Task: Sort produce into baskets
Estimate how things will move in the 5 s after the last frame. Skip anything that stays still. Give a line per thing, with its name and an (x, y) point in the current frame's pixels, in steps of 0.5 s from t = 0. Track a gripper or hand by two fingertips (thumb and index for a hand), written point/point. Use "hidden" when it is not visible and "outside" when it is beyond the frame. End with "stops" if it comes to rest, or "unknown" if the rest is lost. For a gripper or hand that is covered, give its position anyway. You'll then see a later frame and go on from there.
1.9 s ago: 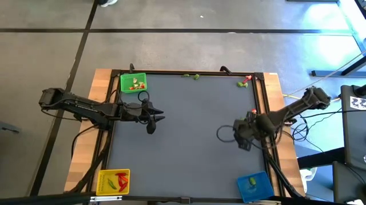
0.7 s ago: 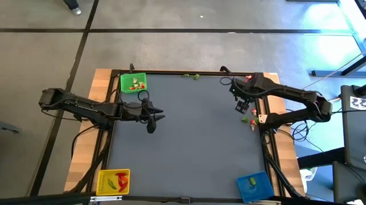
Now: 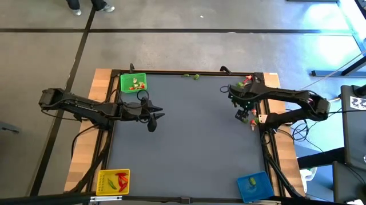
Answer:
green toy vegetable: (245, 120) hidden hidden hidden hidden hidden hidden hidden hidden (259, 182) (259, 182)
hand on the left: outside outside outside outside outside outside outside (141, 20)/(144, 22) outside (134, 7)/(133, 13) (125, 6)/(123, 11)
robot's right gripper: (242, 115)/(247, 107) (243, 122)/(248, 114) (243, 122)/(245, 119) (242, 119)/(242, 117) (237, 127)/(238, 125) (243, 146)/(244, 145) (251, 169)/(251, 167) (258, 183)/(258, 181) (258, 187)/(259, 178) (235, 151)/(239, 142) (232, 108)/(238, 102)

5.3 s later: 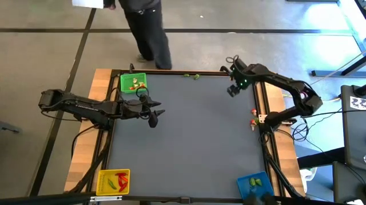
green toy vegetable: hidden hidden (240, 84) (241, 84) hidden hidden hidden hidden (237, 162) hidden (248, 194)
hand on the left: (114, 5)/(112, 9) outside outside outside outside outside (51, 5)/(48, 9) (54, 22)/(53, 28) (30, 39)/(30, 46) (11, 57)/(10, 64) (2, 82)/(2, 88)
hand on the right: outside (136, 2)/(137, 6) (113, 13)/(115, 17) (98, 18)/(99, 21) outside outside outside outside outside outside outside
robot's right gripper: (233, 90)/(241, 86) (237, 86)/(243, 83) (237, 85)/(242, 83) (237, 87)/(242, 84) (238, 84)/(239, 84) (230, 92)/(231, 91) (229, 116)/(230, 114) (233, 145)/(234, 143) (247, 181)/(247, 179) (258, 192)/(258, 190) (256, 186)/(257, 176)

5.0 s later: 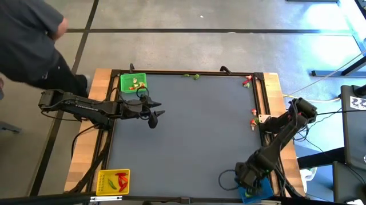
red-capped toy mushroom: (253, 124) hidden (253, 124) (253, 124) hidden hidden hidden (181, 102) stops
green toy vegetable: (257, 121) hidden (257, 121) (257, 121) hidden (253, 106) stops
red-capped toy mushroom: (254, 112) (254, 112) (254, 112) (254, 112) (252, 99) hidden hidden hidden hidden hidden hidden
hand on the left: (2, 82)/(2, 88) outside (3, 128)/(4, 133) outside outside outside outside outside outside outside outside
robot's left gripper: (162, 105)/(165, 111) (162, 105)/(165, 111) (162, 104)/(165, 111) (161, 103)/(165, 109) (161, 102)/(165, 109) (161, 102)/(165, 109) (163, 105)/(166, 111) (166, 104)/(169, 110) (175, 103)/(177, 110) (180, 102)/(181, 107) (180, 104)/(180, 105)
robot's right gripper: (256, 188)/(257, 178) (248, 146)/(249, 138) (247, 130)/(250, 124) (248, 127)/(251, 122) (253, 128)/(255, 124) (245, 124)/(246, 123) (205, 111)/(205, 110) (184, 103)/(184, 102) (180, 103)/(180, 102) stops

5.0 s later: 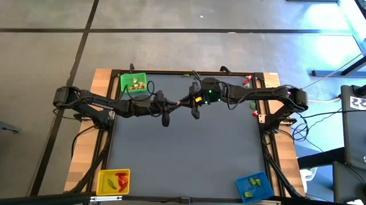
red-capped toy mushroom: (179, 102) (169, 99) (158, 95) (148, 91) (141, 85) hidden hidden hidden hidden hidden hidden
robot's left gripper: (180, 104)/(180, 105) (177, 104)/(177, 105) (165, 100)/(165, 100) (148, 93)/(148, 93) (138, 84)/(139, 85) (135, 86)/(137, 87) (137, 84)/(141, 86) (151, 87)/(154, 90) (153, 89)/(157, 92) stops
robot's right gripper: (179, 105)/(179, 103) (185, 106)/(186, 99) (195, 107)/(196, 101) (195, 108)/(197, 102) (194, 110)/(196, 104) (193, 110)/(195, 105) (193, 110)/(195, 104) (211, 99)/(214, 94) (228, 86)/(233, 82) (237, 86)/(244, 82) (241, 86)/(247, 81)

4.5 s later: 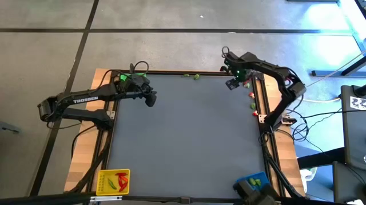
green toy vegetable: (258, 182) hidden hidden hidden hidden hidden (246, 187) stops
green toy vegetable: (252, 181) (250, 181) (248, 181) (246, 182) (244, 183) (243, 184) stops
hand on the right: outside outside outside outside outside outside outside outside (50, 72)/(62, 80) (60, 43)/(69, 53) (82, 23)/(88, 33)
robot's right gripper: (237, 86)/(244, 82) (241, 86)/(247, 81) (244, 86)/(251, 82) (243, 86)/(250, 82) (246, 86)/(248, 85) (249, 88)/(250, 87) (245, 89)/(250, 86) (241, 85)/(245, 81) (207, 75)/(211, 72) (195, 72)/(199, 70) (194, 77)/(198, 75)

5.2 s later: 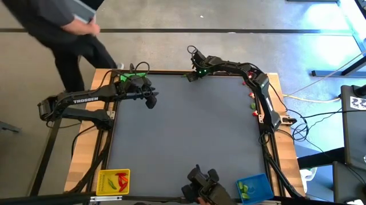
hand on the right: (94, 19)/(98, 28) (111, 5)/(116, 15) (121, 1)/(124, 2) outside outside outside outside outside outside outside outside
robot's left gripper: (156, 89)/(158, 93) (156, 89)/(158, 93) (156, 89)/(158, 93) (156, 90)/(159, 94) (160, 100)/(162, 105) (161, 104)/(162, 109) stops
robot's right gripper: (193, 79)/(197, 77) (195, 80)/(196, 80) (194, 79)/(195, 78) (196, 91)/(197, 91) (204, 118)/(204, 118) (222, 159)/(222, 159) (246, 185)/(246, 185) (255, 189)/(256, 189) (252, 194)/(258, 186) (226, 161)/(230, 152) (227, 133)/(231, 124)

